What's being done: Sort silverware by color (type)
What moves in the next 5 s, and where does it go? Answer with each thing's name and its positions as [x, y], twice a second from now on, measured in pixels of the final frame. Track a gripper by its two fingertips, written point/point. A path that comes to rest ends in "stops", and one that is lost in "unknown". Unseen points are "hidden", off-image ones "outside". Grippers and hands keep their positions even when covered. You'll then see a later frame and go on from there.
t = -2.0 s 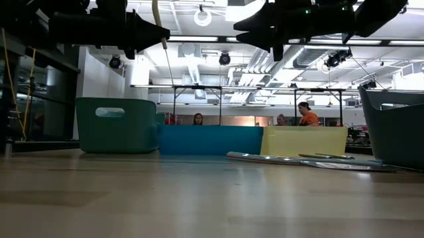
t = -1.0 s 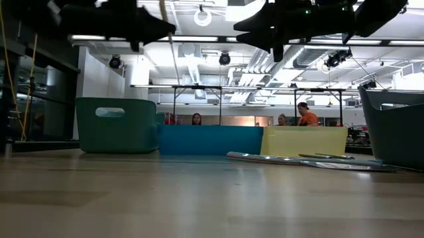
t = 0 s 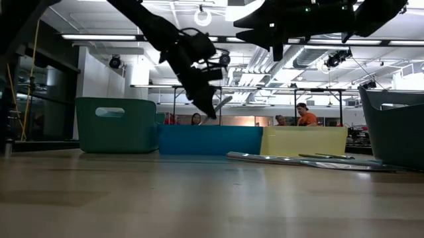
robot's left gripper: [212, 117]/[213, 117] [210, 118]/[212, 119] [200, 89]/[203, 88] [167, 42]/[166, 34] [142, 36]/[138, 27] [142, 35]/[138, 27] [142, 35]/[138, 27] [142, 35]/[139, 28] [142, 38]/[139, 31] [142, 38]/[139, 31] [142, 45]/[138, 38]
robot's right gripper: [234, 25]/[236, 35] [234, 24]/[236, 35] [234, 25]/[236, 34] [234, 24]/[236, 34] [234, 24]/[236, 33] [234, 25]/[236, 33] [234, 26]/[236, 34] [237, 51]/[237, 59] [234, 127]/[237, 127] [236, 144]/[240, 142] [238, 155]/[242, 152]

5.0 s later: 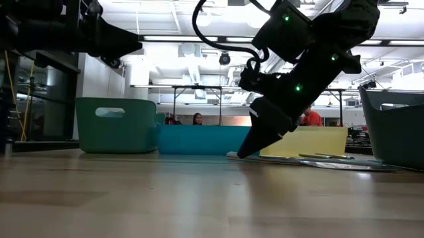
silver knife with riveted handle: [301, 162] [297, 161] [283, 155] [220, 126] [213, 98] [206, 70] [201, 48] stops
gray-handled knife: [309, 161] [305, 161] [300, 161] [296, 162] stops
robot's left gripper: [142, 45]/[138, 38] [142, 46]/[138, 39] [142, 46]/[138, 39] [142, 46]/[138, 39] [142, 48]/[138, 40] [145, 37]/[142, 29] [155, 48]/[153, 39] [165, 38]/[161, 28] [188, 37]/[186, 27] [198, 37]/[197, 27] [197, 34]/[197, 29]
robot's right gripper: [238, 155]/[242, 152] [238, 162]/[242, 159] [236, 158]/[237, 158] [199, 122]/[201, 122] [178, 76]/[179, 78] [199, 18]/[199, 21] [181, 2]/[181, 5] stops

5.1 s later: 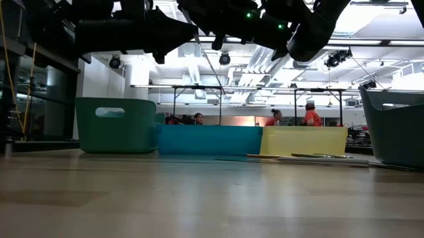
silver knife with riveted handle: [201, 46] [190, 49] [173, 46] [157, 40] [153, 40] [153, 39] [152, 36] [148, 32] hidden hidden hidden
robot's left gripper: [197, 33]/[197, 31] [195, 43]/[195, 42] [172, 40]/[172, 39] [155, 30]/[155, 29] [153, 28]/[153, 27] [153, 27]/[153, 26] [154, 29]/[154, 28] [149, 29]/[150, 28] [141, 80]/[142, 80] [137, 111]/[138, 111] [130, 113]/[131, 113]
robot's right gripper: [179, 0]/[180, 3] [177, 2]/[179, 12] outside/[184, 9] [195, 20]/[198, 26] [212, 45]/[216, 46] [214, 47]/[218, 49] [214, 47]/[218, 49] [214, 47]/[218, 50] [216, 53]/[220, 55] stops

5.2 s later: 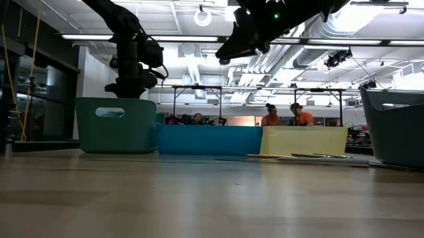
robot's left gripper: [129, 113]/[131, 113] [129, 113]/[132, 113] [138, 103]/[141, 102] [150, 84]/[152, 83] [157, 48]/[157, 48] [140, 4]/[140, 4] [134, 2]/[134, 2] [134, 4]/[134, 4] [134, 4]/[134, 3] [134, 4]/[134, 4] [135, 7]/[135, 7]
robot's right gripper: [217, 56]/[222, 57] [217, 56]/[222, 57] [217, 55]/[222, 58] [217, 57]/[223, 60] [218, 58]/[223, 61] [214, 49]/[220, 53] [213, 47]/[218, 50] [213, 46]/[218, 50] [205, 27]/[209, 33] [254, 60]/[255, 65] [281, 123]/[281, 122]

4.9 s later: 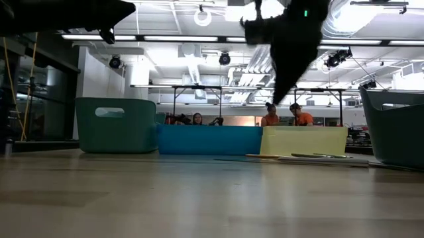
gray-handled knife: [296, 162] [296, 162] [296, 162] [296, 162] [295, 162] [294, 162] [279, 129] [253, 75] [236, 52] [208, 43] [204, 18]
robot's right gripper: [274, 105]/[275, 106] [292, 158]/[290, 154] [294, 163]/[292, 161] [296, 172]/[295, 169] [295, 171]/[294, 171] [294, 171]/[294, 171] [275, 145]/[275, 145] [246, 68]/[246, 69] [236, 56]/[236, 57] [201, 31]/[201, 32] [203, 23]/[204, 24]

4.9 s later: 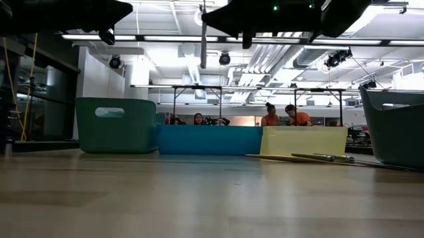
gray-handled knife: [204, 17] [204, 19] [203, 21] [199, 20] [199, 20] [198, 24] [173, 20] [146, 11] [139, 13] [141, 18] [141, 19]
robot's left gripper: [132, 7]/[131, 7] [140, 17]/[140, 17] [164, 34]/[159, 25] [191, 51]/[188, 40] [207, 57]/[205, 46] [206, 56]/[205, 54] [178, 53]/[178, 51] [146, 38]/[145, 36] [145, 43]/[145, 41] [146, 47]/[146, 46] [145, 51]/[146, 49]
robot's right gripper: [203, 18]/[203, 19] [203, 24]/[203, 25] [203, 23]/[203, 24] [198, 21]/[199, 22] [198, 21]/[198, 22] [198, 24]/[198, 26] [204, 26]/[206, 31] [223, 47]/[226, 50] [269, 33]/[270, 38] [270, 19]/[268, 25] [270, 19]/[268, 25]

